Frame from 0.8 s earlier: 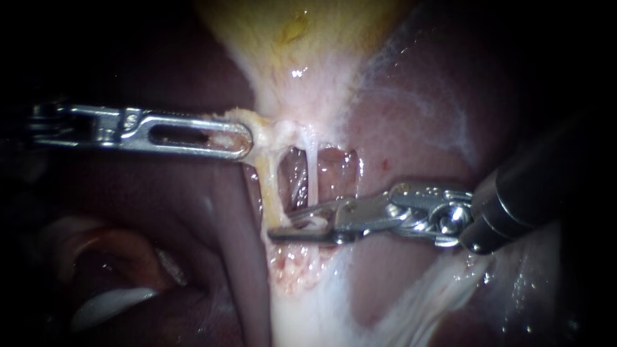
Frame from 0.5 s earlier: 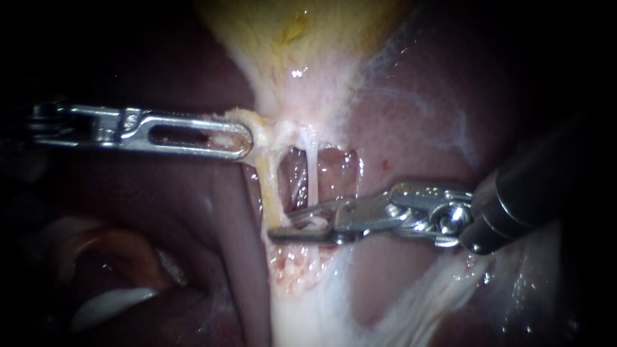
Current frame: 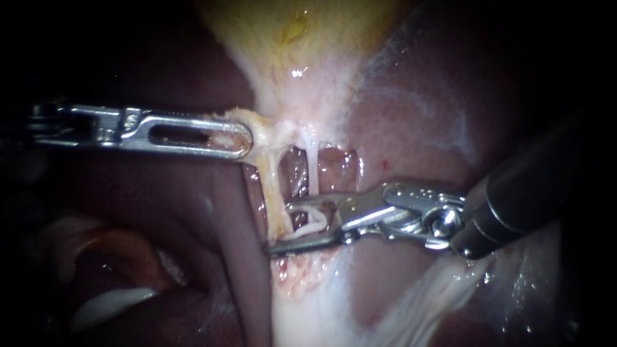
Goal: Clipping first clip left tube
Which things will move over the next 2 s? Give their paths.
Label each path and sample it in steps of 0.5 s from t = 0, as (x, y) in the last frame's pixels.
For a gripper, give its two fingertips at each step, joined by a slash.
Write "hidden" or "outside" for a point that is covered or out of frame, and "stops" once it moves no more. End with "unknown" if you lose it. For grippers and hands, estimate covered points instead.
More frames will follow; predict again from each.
white surgical clip: (302, 223) (300, 230) (289, 237) (274, 243) (263, 249)
right gripper: (276, 205)/(266, 251) (272, 213)/(265, 261) (260, 220)/(254, 268) (245, 226)/(239, 275) (232, 230)/(228, 280)

